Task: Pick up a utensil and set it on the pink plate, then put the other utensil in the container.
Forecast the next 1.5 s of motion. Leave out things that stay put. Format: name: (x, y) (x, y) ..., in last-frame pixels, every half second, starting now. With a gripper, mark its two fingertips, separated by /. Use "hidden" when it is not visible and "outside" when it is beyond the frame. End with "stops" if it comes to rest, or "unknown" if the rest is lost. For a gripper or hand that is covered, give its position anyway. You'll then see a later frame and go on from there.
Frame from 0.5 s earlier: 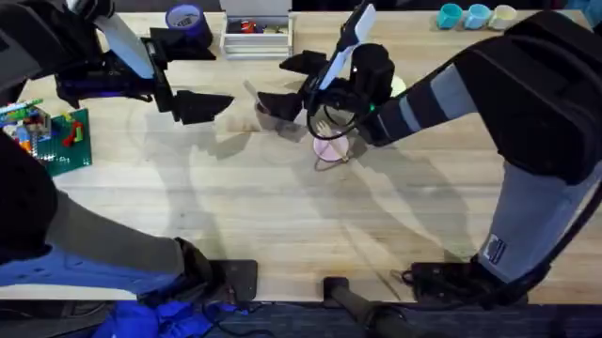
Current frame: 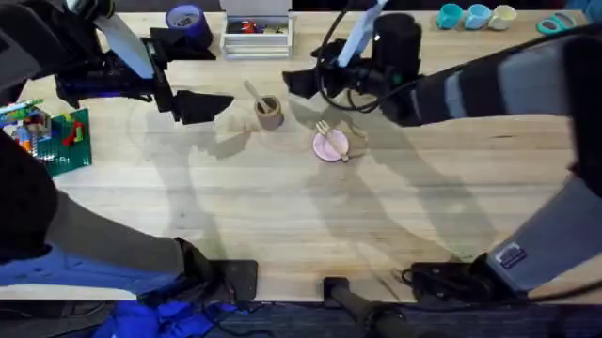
robot's right gripper: (285, 71)/(312, 53) (336, 77)/(371, 64) (388, 84)/(435, 71) (394, 86)/(442, 75)

